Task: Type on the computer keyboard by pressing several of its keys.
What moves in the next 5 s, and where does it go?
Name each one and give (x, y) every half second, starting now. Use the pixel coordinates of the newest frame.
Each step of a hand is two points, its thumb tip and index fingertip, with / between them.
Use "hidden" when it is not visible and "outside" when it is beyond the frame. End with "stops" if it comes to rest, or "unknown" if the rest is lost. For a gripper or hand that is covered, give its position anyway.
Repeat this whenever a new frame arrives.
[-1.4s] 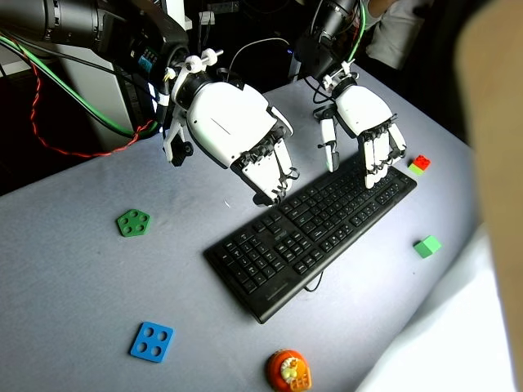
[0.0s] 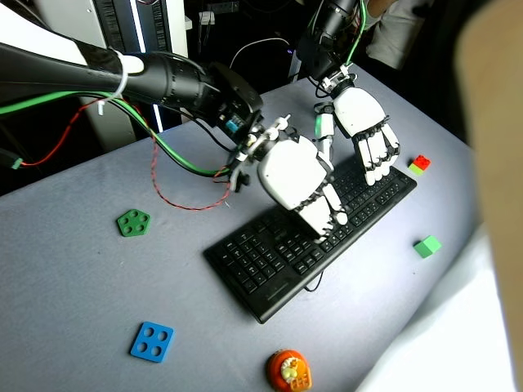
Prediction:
left white robot hand: (315, 193)/(342, 220) (315, 193)/(340, 216) (315, 194)/(335, 212) (315, 194)/(333, 211) (315, 194)/(337, 214) (302, 189)/(330, 212) (290, 183)/(320, 209) (292, 178)/(325, 203) (295, 175)/(329, 200) (300, 170)/(335, 194) (300, 170)/(334, 194)
right white robot hand: (325, 165)/(370, 183) (325, 164)/(367, 181) (325, 163)/(361, 179) (324, 164)/(359, 181) (325, 164)/(365, 183) (335, 157)/(375, 177) (333, 149)/(377, 168) (326, 155)/(369, 172) (316, 160)/(357, 178) (318, 165)/(359, 186) (319, 167)/(361, 188)

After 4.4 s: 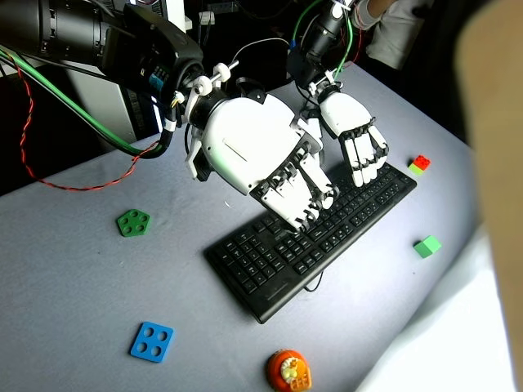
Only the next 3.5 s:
right white robot hand: (318, 165)/(359, 185) (319, 167)/(358, 189) (321, 167)/(371, 184) (322, 170)/(376, 187) (324, 173)/(380, 189) (329, 176)/(383, 187) (336, 175)/(389, 185) (345, 166)/(400, 183)

